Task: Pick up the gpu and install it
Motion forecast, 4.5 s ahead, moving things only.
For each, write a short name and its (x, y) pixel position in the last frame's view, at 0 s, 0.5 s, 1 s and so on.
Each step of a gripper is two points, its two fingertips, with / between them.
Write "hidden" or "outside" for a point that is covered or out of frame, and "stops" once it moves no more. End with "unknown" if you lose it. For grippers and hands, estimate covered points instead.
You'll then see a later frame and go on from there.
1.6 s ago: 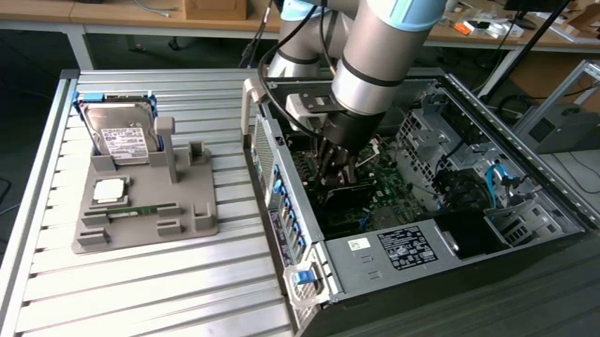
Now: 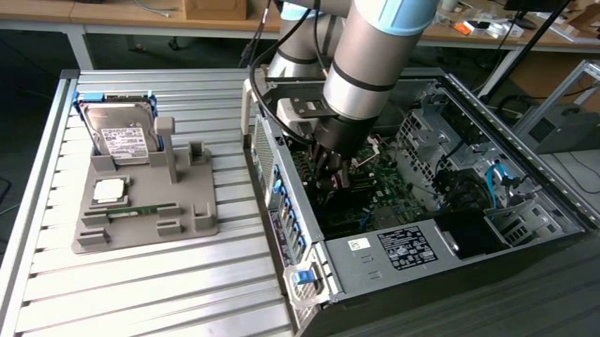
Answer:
gripper: (312, 191)/(313, 191) (313, 192)/(313, 193) (315, 193)/(315, 193) (316, 193)/(316, 193) (319, 185)/(319, 185) (326, 184)/(327, 184) (338, 182)/(339, 182) (352, 180)/(352, 180) (364, 177)/(364, 178) (374, 176)/(374, 176)

